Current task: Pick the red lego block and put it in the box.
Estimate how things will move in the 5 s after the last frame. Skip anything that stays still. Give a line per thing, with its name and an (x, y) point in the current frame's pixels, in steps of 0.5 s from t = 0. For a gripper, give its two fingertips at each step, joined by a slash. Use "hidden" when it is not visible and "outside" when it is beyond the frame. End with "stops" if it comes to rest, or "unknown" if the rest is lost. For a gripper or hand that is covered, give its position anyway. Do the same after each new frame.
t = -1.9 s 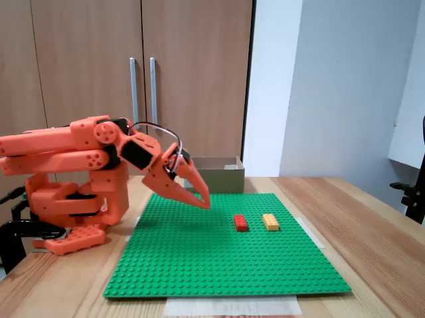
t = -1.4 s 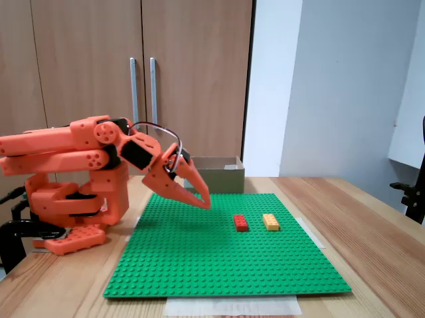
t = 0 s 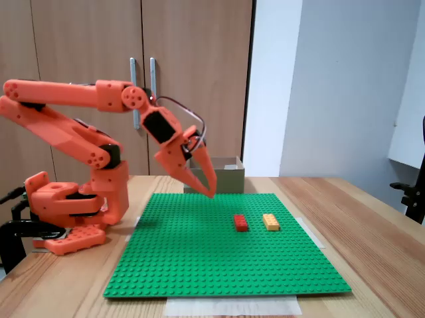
red lego block: (240, 223) (240, 223) (240, 223) (240, 223) (240, 223) (240, 223) (240, 223) (239, 223) (238, 213) (236, 194) (233, 157)
gripper: (214, 199)/(214, 199) (231, 193)/(237, 191) (228, 200)/(246, 195) (232, 212)/(252, 209) (236, 217)/(256, 215) (230, 226)/(250, 226) (232, 228)/(252, 228) (232, 228)/(242, 228) (232, 227)/(240, 227) (233, 201)/(241, 199) (232, 161)/(239, 158)

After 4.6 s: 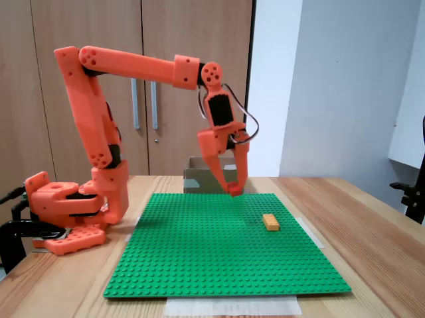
red lego block: (234, 189) (233, 149) (208, 121) (209, 140) (214, 156) hidden hidden hidden hidden hidden hidden
gripper: (231, 196)/(238, 194) (229, 152)/(235, 149) (205, 125)/(209, 122) (203, 145)/(206, 142) (212, 161)/(215, 159) (212, 176)/(215, 174) (208, 184)/(211, 182) (214, 187)/(217, 184) (216, 171)/(221, 167) (220, 136)/(221, 135) (223, 143)/(223, 143)

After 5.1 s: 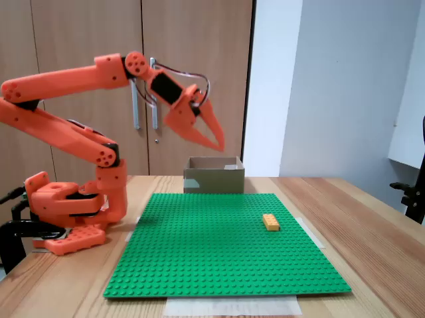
gripper: (224, 154)/(224, 154) (216, 191)/(216, 191) (213, 207)/(213, 207) (205, 216)/(205, 216) stops

